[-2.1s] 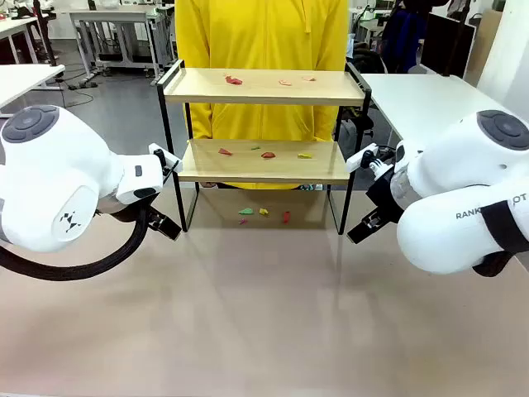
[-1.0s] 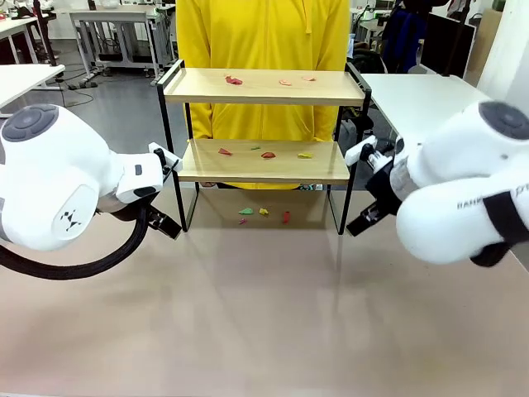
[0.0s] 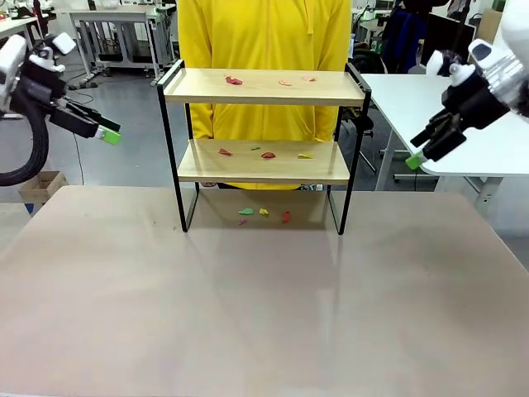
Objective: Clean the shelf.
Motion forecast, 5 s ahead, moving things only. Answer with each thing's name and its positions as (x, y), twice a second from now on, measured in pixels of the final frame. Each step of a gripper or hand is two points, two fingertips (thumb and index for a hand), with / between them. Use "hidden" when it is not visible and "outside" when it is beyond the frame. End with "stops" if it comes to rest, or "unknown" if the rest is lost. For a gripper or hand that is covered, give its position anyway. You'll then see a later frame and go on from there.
turquoise microfiber duster: (309, 187) (309, 187) (310, 187) (310, 187) (310, 187) (310, 187) (310, 187) (310, 187) (311, 187) (330, 166) (374, 113)
left gripper: (118, 140)/(119, 127) (117, 138)/(119, 126) (116, 136)/(120, 125) (113, 139)/(119, 127) (107, 147)/(117, 132) (100, 148)/(109, 128) (96, 149)/(103, 129) (93, 146)/(101, 126) (90, 142)/(98, 124) stops
right gripper: (408, 165)/(412, 143) (410, 161)/(411, 141) (412, 158)/(410, 139) (415, 157)/(411, 138) (418, 156)/(414, 138) (425, 156)/(421, 138) (428, 153)/(425, 136) (430, 149)/(427, 131) stops

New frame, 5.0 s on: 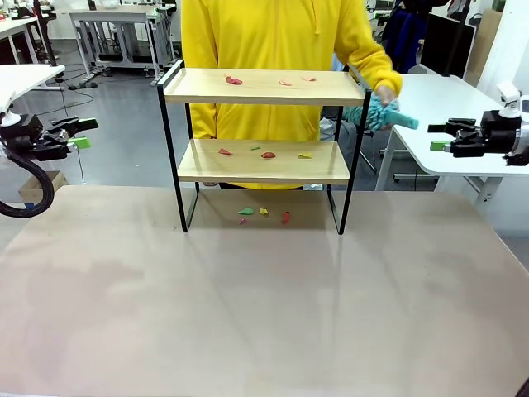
turquoise microfiber duster: (374, 113) (392, 93) (393, 94) (388, 93) (383, 93) stops
right gripper: (431, 146)/(427, 128) (431, 146)/(427, 128) (431, 146)/(427, 128) (431, 146)/(427, 128) (442, 126)/(441, 112) (445, 98)/(452, 90) (437, 73)/(455, 73) (441, 72)/(463, 72) (419, 65)/(445, 74) (400, 86)/(439, 86) (388, 111)/(427, 108)
hand on the left: (216, 186)/(210, 194) outside (226, 187)/(221, 195) (218, 186)/(212, 193) outside outside outside outside outside outside outside
hand on the right: (384, 104)/(385, 127) (401, 92)/(393, 119) (405, 94)/(397, 122) (400, 94)/(391, 121) (394, 92)/(385, 120) (390, 91)/(382, 118) stops

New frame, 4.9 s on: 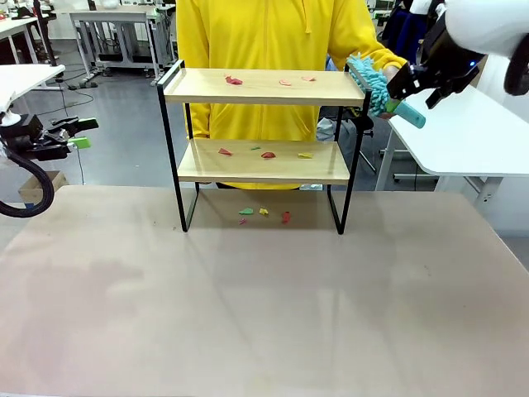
turquoise microfiber duster: (381, 89) (382, 88) (382, 88) (379, 88) (389, 93) (387, 96) (388, 98) (405, 105) (458, 134) (459, 190) (420, 235)
right gripper: (388, 110)/(429, 107) (386, 117)/(422, 112) (395, 118)/(407, 112) (408, 116)/(415, 110) (415, 117)/(422, 110) (412, 119)/(419, 112) (414, 120)/(421, 113) (436, 122)/(442, 115) (508, 124)/(512, 117) outside (517, 201)/(513, 191)
hand on the right: (391, 88)/(383, 117) (392, 87)/(384, 116) (393, 86)/(384, 116) (390, 81)/(385, 108) (381, 90)/(396, 96) (349, 143)/(358, 151) outside outside outside outside outside

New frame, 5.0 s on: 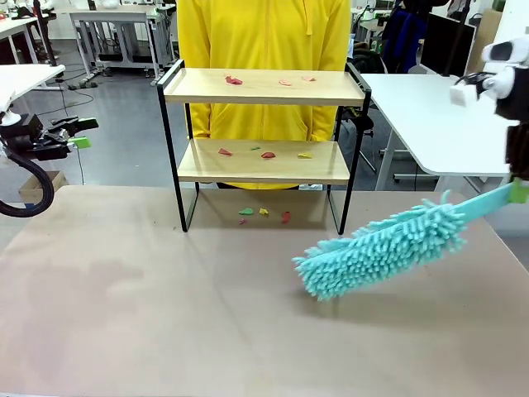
turquoise microfiber duster: (420, 235) (384, 250) (383, 251) (383, 251) (383, 251) (383, 251) (383, 251) (366, 226) (350, 201) (309, 163) (243, 104)
right gripper: (517, 201)/(513, 191) (477, 215)/(475, 205) (475, 215)/(474, 205) (475, 215)/(474, 205) (475, 215)/(474, 205) (475, 215)/(474, 205) (475, 215)/(474, 205) (463, 195)/(461, 185) (450, 175)/(448, 166) (411, 147)/(410, 139) (332, 112)/(336, 104)
hand on the left: outside outside outside outside (233, 65)/(214, 66) (233, 68)/(214, 72) (234, 63)/(212, 64) (233, 65)/(212, 67) (231, 68)/(212, 71) (229, 64)/(212, 64) (230, 85)/(217, 90)

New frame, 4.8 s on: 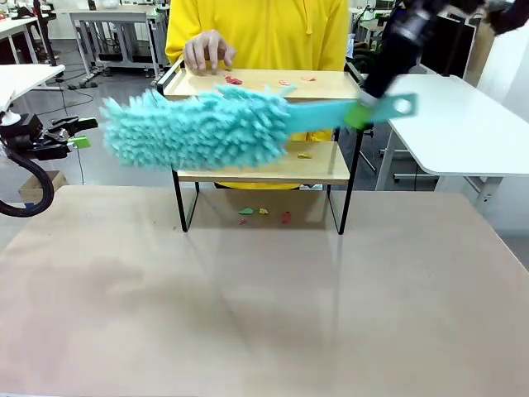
turquoise microfiber duster: (252, 122) (230, 77) (214, 45) (202, 33) (195, 39) (194, 54) (195, 68) (236, 67) (307, 67) (340, 67) (366, 64)
crumpled red paper scrap: (235, 81) (235, 81) (235, 81) (235, 81) (235, 81) (235, 81) (235, 81) hidden hidden hidden (314, 213)
pink paper scrap: (285, 83) (285, 83) (285, 83) (285, 83) (285, 83) hidden hidden hidden hidden hidden (346, 208)
pink paper scrap: (309, 79) (309, 79) (309, 79) (309, 79) (309, 79) (309, 79) (309, 79) (309, 79) (330, 79) (345, 144) (357, 196)
pink paper scrap: (228, 77) hidden hidden (228, 77) (228, 77) (228, 77) (228, 77) hidden hidden hidden (334, 152)
right gripper: (352, 125)/(355, 117) (301, 92)/(307, 86) (263, 69)/(272, 64) (229, 60)/(238, 57) (202, 67)/(211, 66) (194, 81)/(204, 81) (193, 94)/(206, 94) (235, 90)/(246, 91) (308, 89)/(318, 90) (351, 90)/(361, 89) (384, 86)/(393, 84)
hand on the left: (228, 66)/(214, 71) (232, 113)/(221, 118) (234, 141)/(226, 146) outside outside outside outside outside outside outside outside

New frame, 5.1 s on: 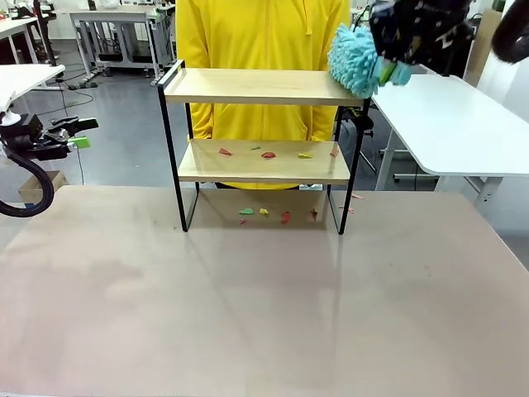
turquoise microfiber duster: (366, 61) (323, 22) (343, 146) (389, 244) (404, 275) stops
right gripper: (382, 83)/(392, 79) (373, 39)/(381, 33) (429, 139)/(432, 131) (477, 225)/(477, 215) (498, 254)/(496, 244) stops
hand on the left: outside outside outside outside outside outside outside outside (279, 120)/(274, 126) (281, 136)/(276, 141) (282, 131)/(276, 135)

